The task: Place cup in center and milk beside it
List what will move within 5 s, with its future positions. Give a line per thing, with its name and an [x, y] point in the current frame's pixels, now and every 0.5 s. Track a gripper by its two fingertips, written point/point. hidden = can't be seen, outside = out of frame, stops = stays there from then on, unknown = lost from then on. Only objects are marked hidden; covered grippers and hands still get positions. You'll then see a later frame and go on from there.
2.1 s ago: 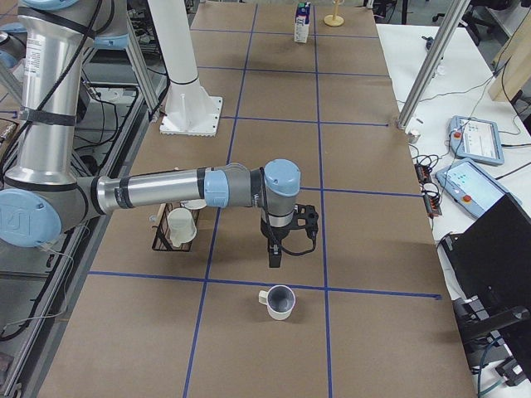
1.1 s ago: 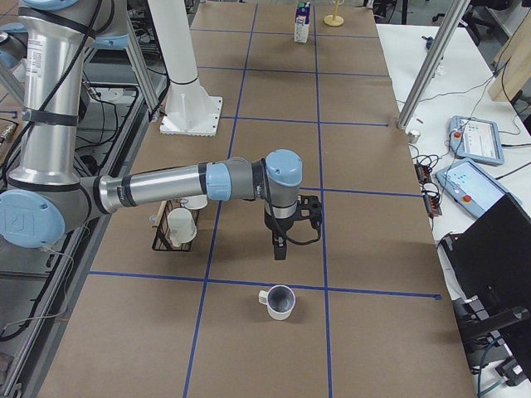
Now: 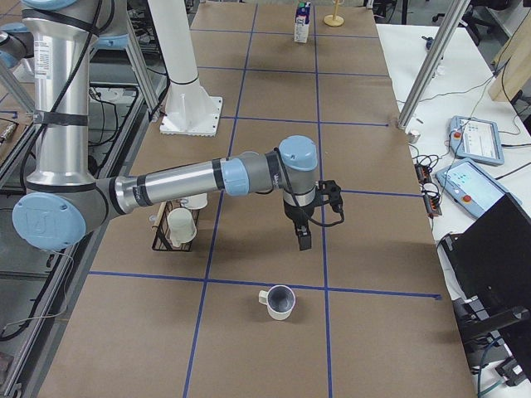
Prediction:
white mug with dark interior: [280, 303] [280, 303] [280, 303] [280, 303] [278, 305] [289, 289] [300, 249] [299, 197] [298, 145] [294, 114] [288, 110]
left gripper: [305, 250]/[304, 243] [293, 287]/[292, 280] [287, 302]/[286, 295] [283, 302]/[283, 296] [279, 301]/[278, 295] [290, 283]/[289, 278] [301, 243]/[299, 239] [300, 190]/[299, 186] [299, 138]/[298, 134] [296, 107]/[295, 103] [289, 102]/[289, 99]

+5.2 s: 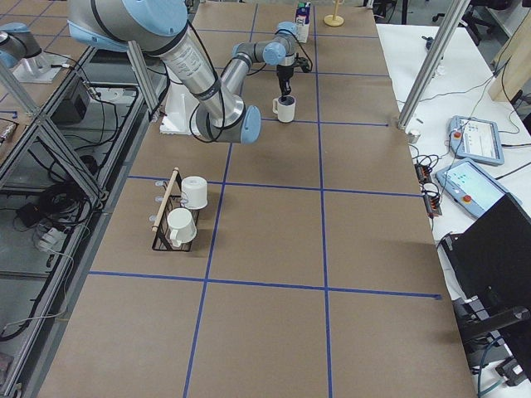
left gripper: [285, 100]/[285, 97] [289, 98]/[289, 95] [293, 96]/[292, 93] [306, 119]/[306, 115] [328, 165]/[329, 161] [348, 211]/[350, 206] [304, 261]/[306, 255] [277, 291]/[278, 285] stops

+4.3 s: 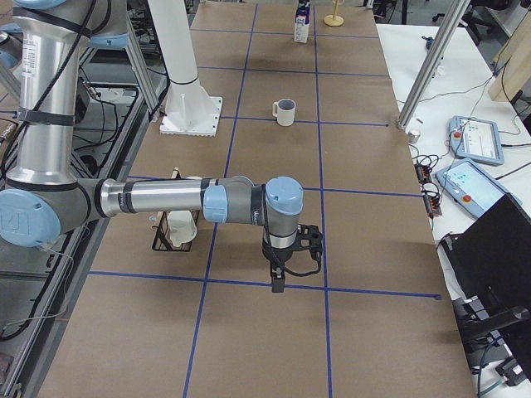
blue and white milk carton: [302, 22] [302, 22] [302, 23] [303, 24] [306, 22] [306, 26] [298, 43] [290, 61] [288, 70] [287, 78] [286, 84]
right gripper: [303, 4]/[303, 1] [301, 8]/[301, 4] [300, 10]/[300, 6] [302, 11]/[302, 6] [305, 8]/[305, 5] [306, 11]/[306, 8] [299, 29]/[299, 25] [291, 46]/[291, 42] [289, 55]/[289, 51] [288, 63]/[288, 59] [287, 69]/[287, 65]

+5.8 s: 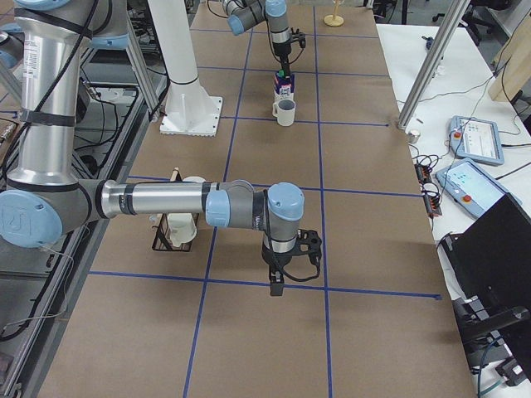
right gripper: [286, 75]/[286, 71] [290, 65]/[289, 61] [293, 55]/[292, 51] outside outside outside outside outside outside outside outside

